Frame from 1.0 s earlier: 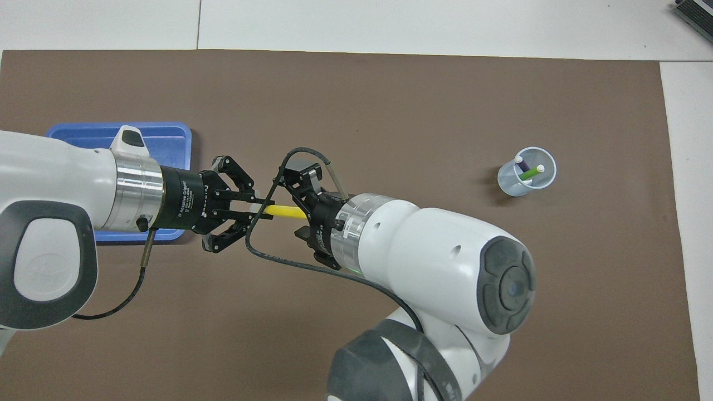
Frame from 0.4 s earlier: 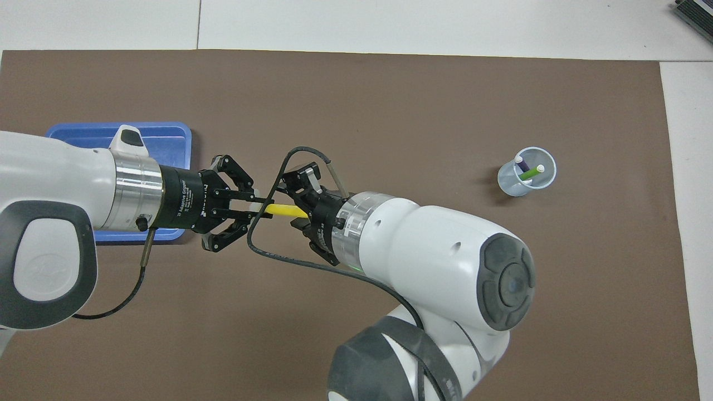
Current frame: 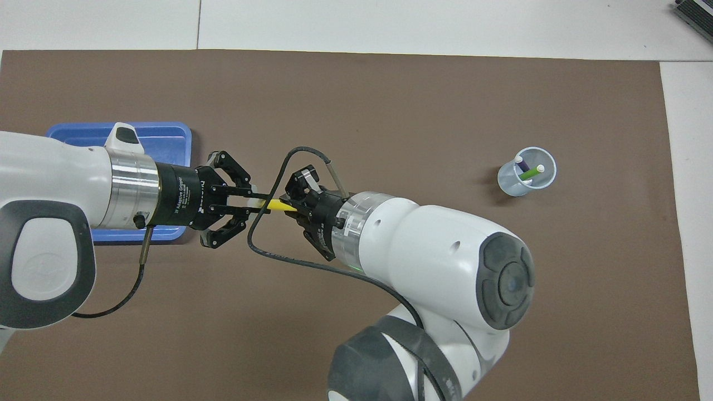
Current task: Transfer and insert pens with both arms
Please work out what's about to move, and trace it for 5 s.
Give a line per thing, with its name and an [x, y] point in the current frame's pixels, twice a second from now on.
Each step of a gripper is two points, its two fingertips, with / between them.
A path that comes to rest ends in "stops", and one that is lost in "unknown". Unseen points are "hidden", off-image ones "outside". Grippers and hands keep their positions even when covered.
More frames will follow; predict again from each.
yellow pen: [275, 205] [277, 204] [299, 194] [389, 189] [469, 167] [566, 149] [552, 148] [547, 157] [543, 162] [541, 171] [540, 173]
robot's left gripper: [266, 197]/[265, 207] [271, 192]/[269, 216] [264, 176]/[256, 233] [197, 193]/[153, 230] [148, 192]/[87, 194] [120, 192]/[56, 181] [112, 206]/[46, 196] [109, 206]/[43, 197] [109, 203]/[42, 194] [99, 193]/[31, 185] [103, 178]/[36, 169]
robot's right gripper: [289, 208]/[285, 198] [293, 203]/[289, 193] [317, 195]/[311, 187] [402, 182]/[393, 179] [499, 150]/[490, 152] [579, 136]/[571, 142] [560, 138]/[553, 142] [558, 144]/[551, 148] [566, 143]/[544, 154] [578, 138]/[540, 159] [595, 137]/[552, 156]

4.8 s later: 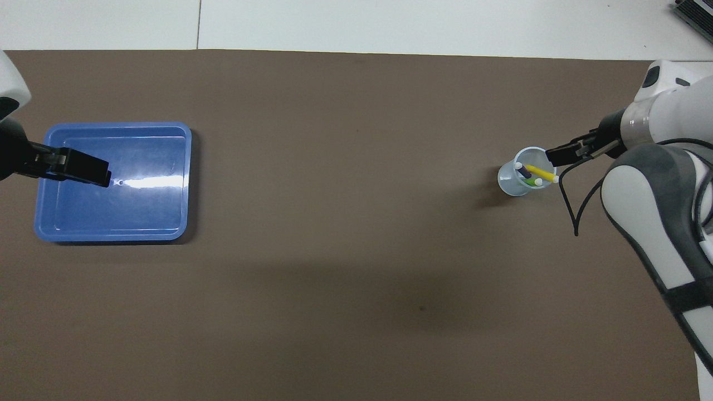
robot's left gripper: [102, 178]/[36, 170] [107, 180]/[41, 171] [106, 193]/[42, 185] stops
robot's right gripper: [589, 136]/[548, 155] [596, 143]/[549, 160] [608, 154]/[553, 170] [639, 168]/[580, 184] [644, 178]/[583, 189] [639, 178]/[576, 191] [649, 178]/[585, 189] [647, 179]/[583, 191] stops

